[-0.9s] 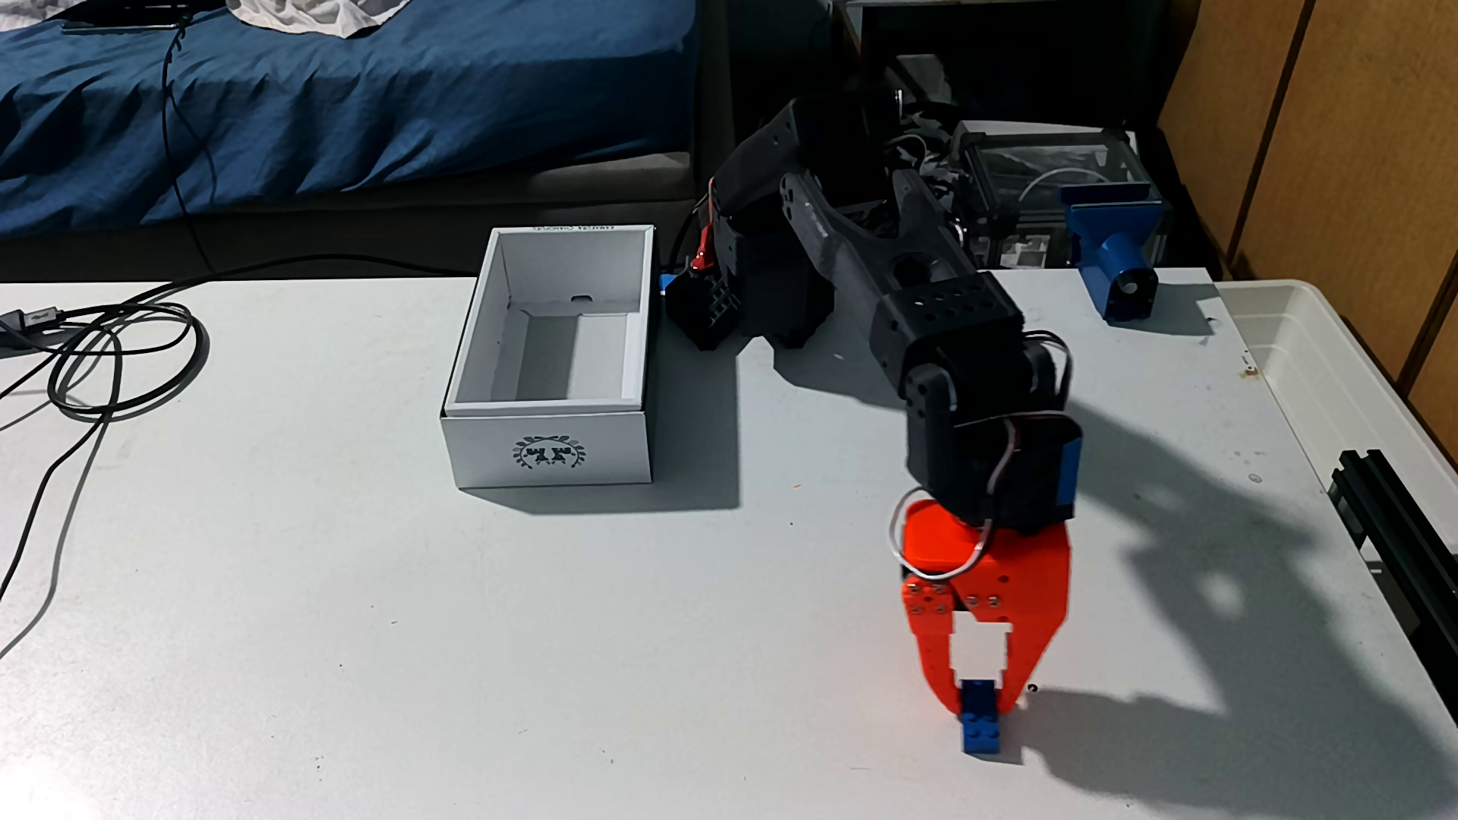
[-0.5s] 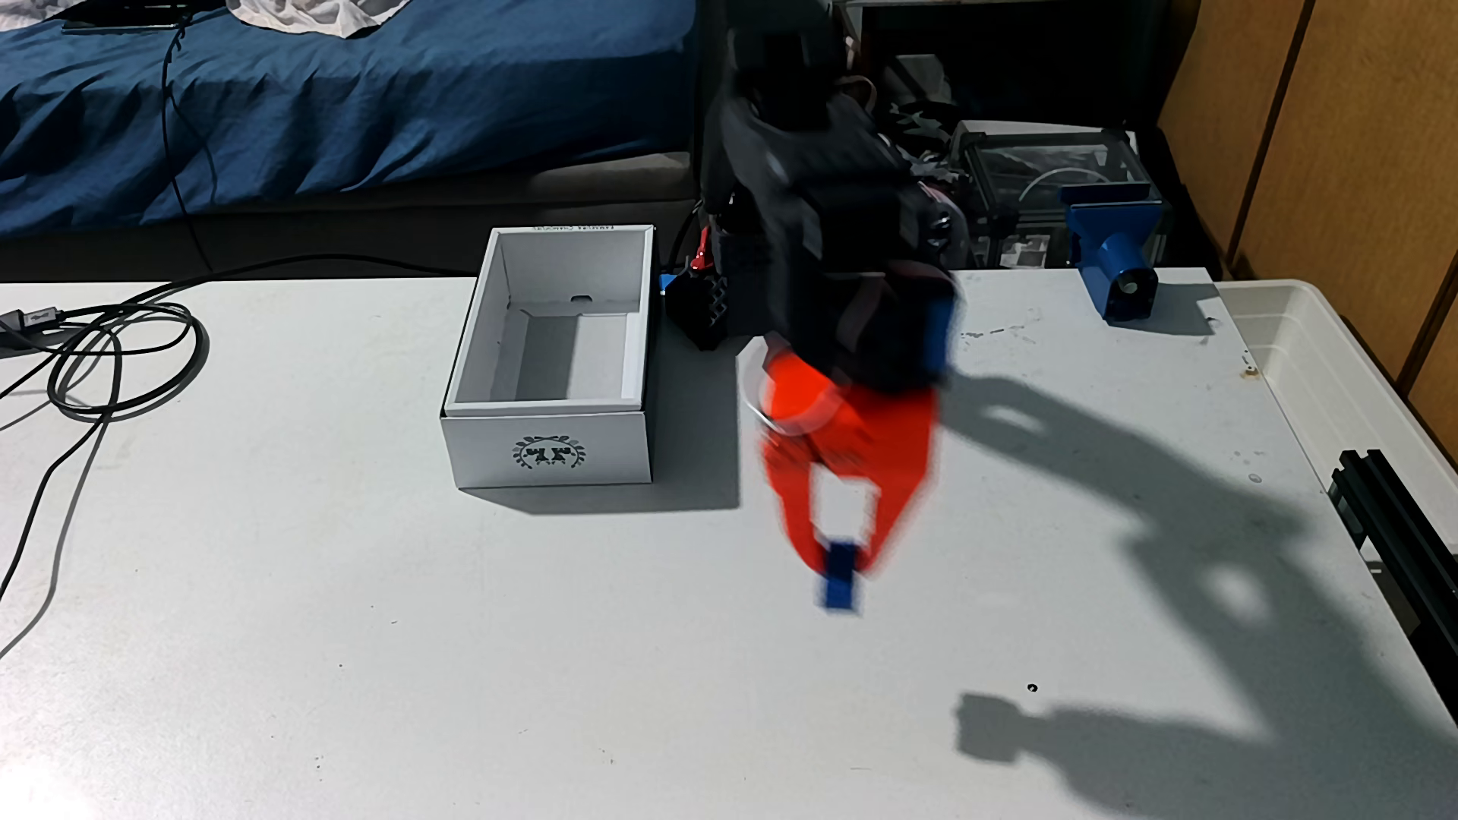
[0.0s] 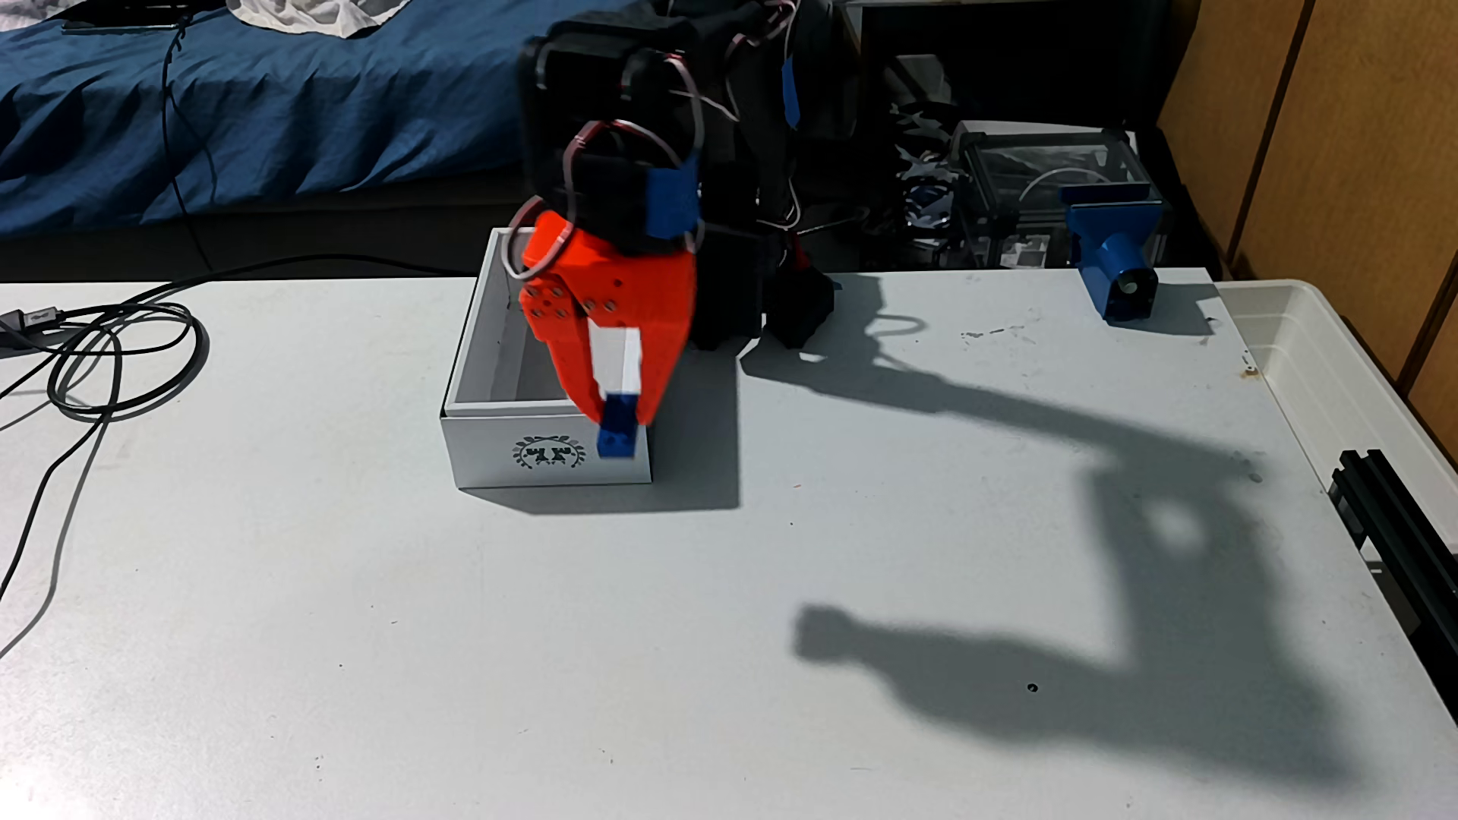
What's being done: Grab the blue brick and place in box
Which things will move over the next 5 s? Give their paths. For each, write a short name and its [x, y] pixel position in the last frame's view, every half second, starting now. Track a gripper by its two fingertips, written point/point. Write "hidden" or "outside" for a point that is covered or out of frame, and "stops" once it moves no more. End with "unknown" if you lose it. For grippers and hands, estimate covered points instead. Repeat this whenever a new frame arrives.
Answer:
blue brick: [617, 426] [572, 328] [513, 280] [533, 287] [538, 292] [548, 342] [558, 392] stops
gripper: [638, 422]/[622, 422] [589, 326]/[575, 328] [530, 280]/[516, 281] [552, 286]/[539, 288] [557, 288]/[539, 290] [530, 285]/[503, 287] [598, 319]/[574, 318] [698, 353]/[693, 336] [800, 355]/[800, 335] [780, 426]/[781, 418] [764, 435]/[764, 434]

